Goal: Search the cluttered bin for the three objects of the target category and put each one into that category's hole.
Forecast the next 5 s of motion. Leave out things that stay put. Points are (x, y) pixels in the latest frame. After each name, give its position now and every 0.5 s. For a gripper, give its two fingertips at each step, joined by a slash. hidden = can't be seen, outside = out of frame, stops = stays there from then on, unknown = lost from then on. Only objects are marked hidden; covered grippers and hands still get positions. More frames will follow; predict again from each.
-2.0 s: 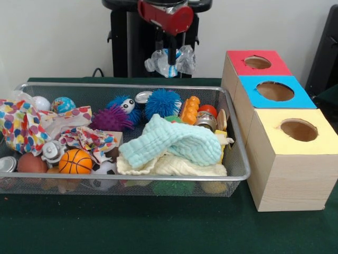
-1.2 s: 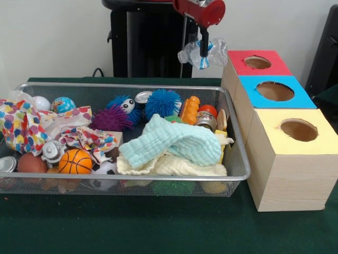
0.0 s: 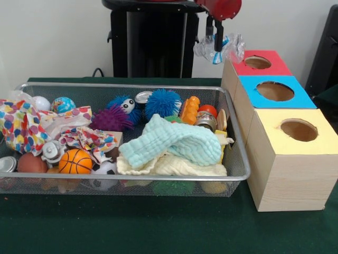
crushed clear plastic bottle: (220, 49) (237, 57) (250, 69) (256, 76) (261, 74) (268, 69) (276, 68) (280, 79) (285, 90) stops
gripper: (214, 47)/(209, 43) (229, 55)/(224, 51) (243, 67)/(238, 62) (250, 74)/(246, 69) (252, 73)/(248, 67) (262, 65)/(258, 59) (269, 65)/(266, 59) (273, 75)/(269, 70) (279, 89)/(276, 84) stops

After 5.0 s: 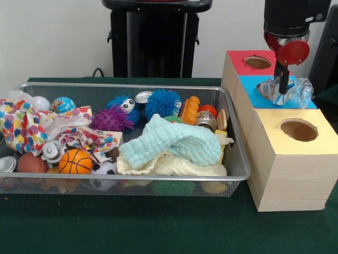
crushed clear plastic bottle: (286, 92) (286, 92) (289, 91) (292, 88) (289, 88) (287, 87) (286, 87) (281, 89) hidden hidden hidden
gripper: (279, 89)/(276, 84) (280, 89)/(276, 84) (281, 88)/(277, 82) (285, 86)/(282, 81) (279, 88)/(276, 83) (277, 87)/(274, 82) (276, 91)/(270, 80) (266, 90)/(260, 80) (258, 86)/(252, 75) (250, 82)/(244, 71) (207, 82)/(203, 70)

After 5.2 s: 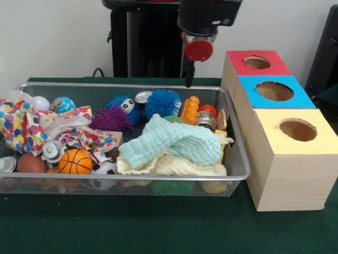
large polka-dot wrapper: (40, 123) (40, 123) (40, 123) (40, 123) (40, 123) (37, 123) (30, 122) (29, 119) (33, 116) (42, 110) (53, 105)
small crumpled polka-dot wrapper: (89, 142) (89, 142) (89, 142) (89, 142) (89, 142) (89, 142) (89, 142) (88, 143) (86, 143) (94, 144) (102, 146)
gripper: (183, 82)/(180, 70) (154, 86)/(152, 74) (138, 97)/(134, 84) (115, 101)/(110, 88) (95, 107)/(89, 94) (78, 119)/(71, 107) (65, 136)/(57, 124) (63, 157)/(56, 145) (58, 153)/(58, 153) (70, 142)/(70, 142) (79, 132)/(79, 132)

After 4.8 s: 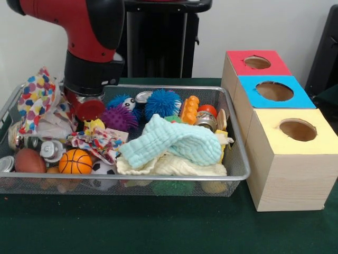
large polka-dot wrapper: (46, 106) (60, 103) (89, 100) (117, 99) (135, 97) (139, 94) (129, 92) (112, 91) (93, 90) (74, 92) (56, 96)
small crumpled polka-dot wrapper: (98, 144) (107, 148) (121, 151) (132, 151) (139, 145) (139, 134) (130, 131) (118, 132) (109, 132) (97, 134) (82, 133)
purple spiky ball: (117, 119) (117, 119) (114, 121) (108, 126) (107, 126) (107, 125) (106, 126) (105, 126) (103, 126) hidden hidden
green spiky ball with eyes: hidden (73, 139) (98, 141) (120, 137) (135, 131) hidden hidden (138, 129) (133, 126) (120, 120) (104, 115)
yellow ball: (93, 129) (98, 124) (137, 124) hidden hidden hidden hidden hidden (138, 123) stops
light blue cloth: (171, 142) (172, 142) (175, 143) (181, 147) (185, 148) (182, 146) (177, 144) stops
gripper: (74, 138)/(74, 138) (88, 132)/(88, 132) (109, 129)/(109, 129) (141, 128)/(141, 128) (163, 127)/(163, 127) (164, 124)/(164, 124) (155, 120)/(155, 120) (136, 117)/(136, 117) (119, 115)/(119, 115) (100, 119)/(100, 119) (83, 123)/(83, 123)

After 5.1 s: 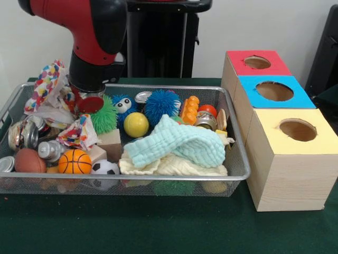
large polka-dot wrapper: (52, 97) (37, 103) (34, 103) (33, 104) (35, 105) stops
small crumpled polka-dot wrapper: (79, 133) (72, 133) (72, 135) (70, 139) stops
green spiky ball with eyes: (101, 114) (96, 112) (93, 115) (90, 122) stops
gripper: (73, 123)/(72, 120) (64, 126)/(59, 114) (62, 125)/(58, 113) (61, 129)/(58, 118) (75, 124)/(72, 113) (90, 120)/(85, 109) (100, 118)/(95, 107) (116, 121)/(110, 110) (129, 127)/(122, 117) (144, 129)/(135, 118) (146, 124)/(139, 114)

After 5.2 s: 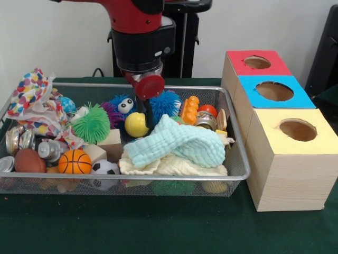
light blue cloth: (175, 142) (175, 142) (175, 142) (174, 146) (174, 156) (174, 157) (164, 154) (153, 156) (147, 162) stops
cream cloth: (176, 160) (176, 160) (176, 160) (175, 161) (174, 163) (174, 164) (170, 162) (166, 160) stops
pink and blue spiky ball: hidden hidden hidden hidden (188, 148) (188, 149) (177, 144) (163, 145) (152, 151) (149, 153) (148, 153)
gripper: (149, 123)/(142, 112) (173, 108)/(164, 97) (185, 100)/(176, 88) (175, 142)/(167, 132) (176, 155)/(169, 145) (173, 159)/(164, 148) (155, 157)/(143, 146) (141, 163)/(131, 152) (135, 174)/(131, 164) (140, 177)/(141, 168) (147, 177)/(147, 168)

